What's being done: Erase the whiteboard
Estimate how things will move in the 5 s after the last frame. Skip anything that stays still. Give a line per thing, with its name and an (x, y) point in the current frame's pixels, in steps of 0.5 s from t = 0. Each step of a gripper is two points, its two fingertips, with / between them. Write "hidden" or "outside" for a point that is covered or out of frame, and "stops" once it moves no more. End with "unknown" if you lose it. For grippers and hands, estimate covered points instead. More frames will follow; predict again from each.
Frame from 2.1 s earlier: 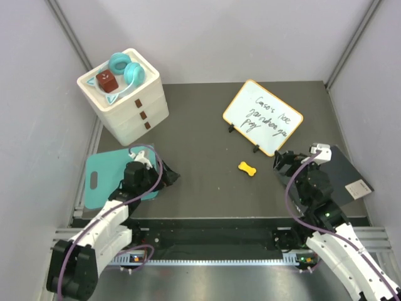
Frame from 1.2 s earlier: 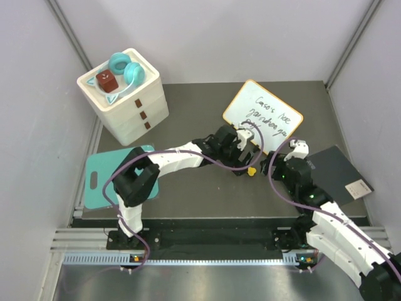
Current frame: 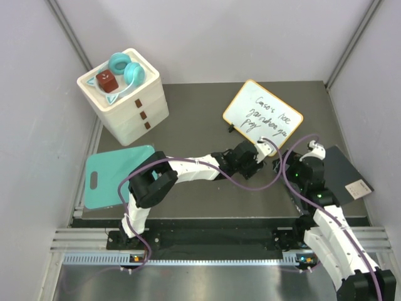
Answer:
robot's left gripper: (246, 158)/(254, 169) (251, 170)/(251, 170) (252, 174)/(252, 174) (251, 173)/(251, 173) (250, 163)/(250, 163) (252, 174)/(252, 174) (257, 171)/(257, 171) (241, 168)/(241, 168) (239, 155)/(252, 169) (228, 157)/(236, 172) (232, 161)/(238, 171)
robot's right gripper: (275, 161)/(293, 168) (275, 161)/(294, 169) (275, 161)/(294, 169) (275, 161)/(293, 169) (274, 163)/(292, 171) (274, 163)/(292, 171) (277, 163)/(294, 173) (277, 165)/(294, 174) (276, 166)/(293, 176) stops

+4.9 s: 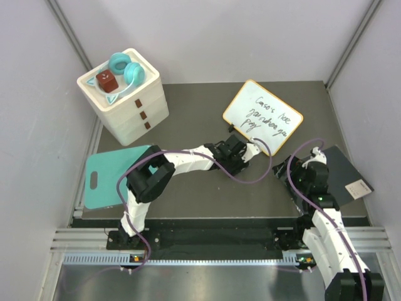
yellow bone-shaped eraser: hidden (234, 162) (227, 159) hidden (226, 161) (225, 161) (224, 160) (225, 158) (230, 138) (233, 134) (236, 127)
robot's left gripper: (231, 162)/(236, 172) (239, 160)/(241, 163) (231, 157)/(231, 157) (224, 158)/(231, 166) (226, 159)/(230, 164) (223, 156)/(229, 163) (226, 158)/(230, 163) (228, 157)/(229, 158) (227, 143)/(229, 144) (230, 138)/(232, 139) (234, 127)/(236, 129)
robot's right gripper: (274, 167)/(291, 176) (274, 167)/(291, 176) (270, 160)/(286, 168) (271, 158)/(287, 165) (271, 158)/(287, 165) (272, 155)/(286, 162) (271, 154)/(285, 161) (270, 155)/(282, 163) (270, 147)/(277, 152) (271, 143)/(275, 146) (270, 145)/(270, 145)

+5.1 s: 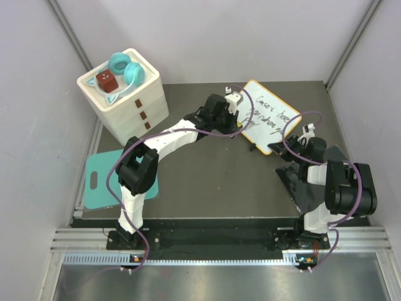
yellow bone-shaped eraser: (236, 126) (239, 125) (242, 121) (249, 117) (258, 122) (252, 126) (246, 123) (258, 126) (256, 129) (253, 127) (268, 119)
yellow-framed whiteboard: (262, 117) (264, 120) (266, 123) stops
robot's left gripper: (235, 128)/(237, 129) (237, 127)/(239, 128) (239, 123)/(241, 124) (246, 122)/(248, 123) (266, 125)/(268, 126) (250, 125)/(252, 125) (244, 124)/(247, 124) (260, 130)/(264, 131) (261, 133)/(264, 134) (240, 131)/(243, 131) (259, 119)/(262, 120)
robot's right gripper: (271, 145)/(271, 146) (271, 152)/(271, 152) stops

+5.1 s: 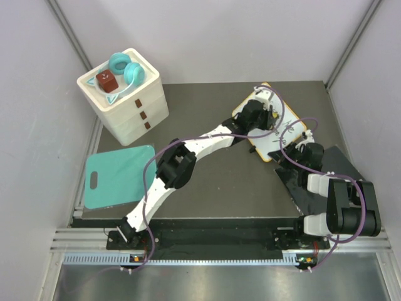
yellow bone-shaped eraser: (273, 117) (291, 132) (288, 137) hidden hidden (298, 130) (283, 114) hidden (274, 107) (295, 119) (288, 113)
robot's left gripper: (271, 120)/(274, 121) (292, 139)/(295, 141) (285, 141)/(288, 144) (265, 126)/(268, 127) (273, 128)/(276, 130) (292, 130)/(295, 133) (274, 113)/(277, 115) (254, 105)/(257, 106) (271, 106)/(274, 108) (303, 124)/(305, 127) (292, 111)/(295, 114)

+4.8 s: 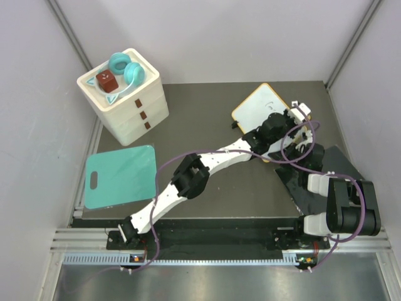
yellow bone-shaped eraser: (302, 125) (275, 102) (266, 95) (283, 100) (258, 89) (268, 90) (271, 95) (276, 97) (269, 90) (263, 88) (270, 92)
robot's left gripper: (301, 118)/(304, 120) (268, 99)/(271, 100) (266, 95)/(269, 96) (283, 101)/(286, 103) (257, 90)/(260, 92) (271, 93)/(274, 95) (273, 97)/(276, 98) (277, 99)/(280, 101) (267, 92)/(270, 93) (264, 90)/(268, 91) (273, 92)/(276, 94)

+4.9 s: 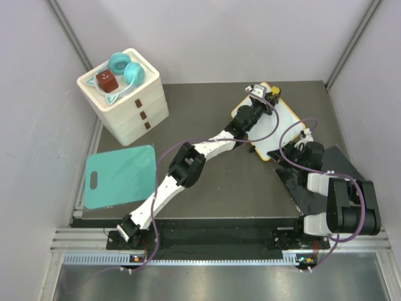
yellow bone-shaped eraser: (273, 92) (257, 95) (267, 128) (266, 142) (264, 144) (271, 135) (279, 131) (282, 130) (285, 131) (289, 131) (288, 134)
robot's left gripper: (274, 93)/(277, 94) (257, 95)/(260, 96) (267, 130)/(269, 132) (265, 146)/(267, 148) (264, 146)/(267, 149) (271, 138)/(273, 140) (283, 129)/(285, 131) (282, 132)/(285, 134) (285, 130)/(287, 132) (290, 131)/(292, 134) (288, 138)/(290, 140)
robot's right gripper: (269, 154)/(269, 154) (269, 154)/(269, 154) (269, 154)/(269, 154) (263, 160)/(269, 165) (273, 152)/(286, 159) (300, 139)/(318, 149) (306, 137)/(317, 146) (304, 129)/(309, 135) (300, 128)/(303, 132) (302, 129)/(302, 129) (301, 131)/(301, 131)

